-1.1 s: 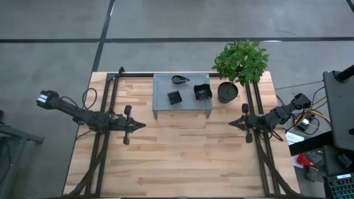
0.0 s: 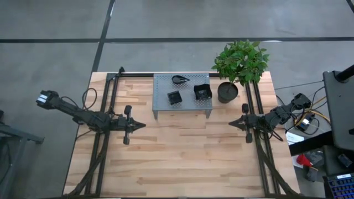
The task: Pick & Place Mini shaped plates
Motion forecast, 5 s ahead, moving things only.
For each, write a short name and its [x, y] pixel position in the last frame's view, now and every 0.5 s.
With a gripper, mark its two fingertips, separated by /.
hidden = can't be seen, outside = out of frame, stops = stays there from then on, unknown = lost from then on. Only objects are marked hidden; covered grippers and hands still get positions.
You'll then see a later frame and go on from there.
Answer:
robot's right gripper: [228, 124]/[228, 124] [228, 124]/[228, 124] [233, 120]/[233, 120] [232, 133]/[232, 133] [227, 122]/[227, 122] [226, 125]/[226, 125] stops

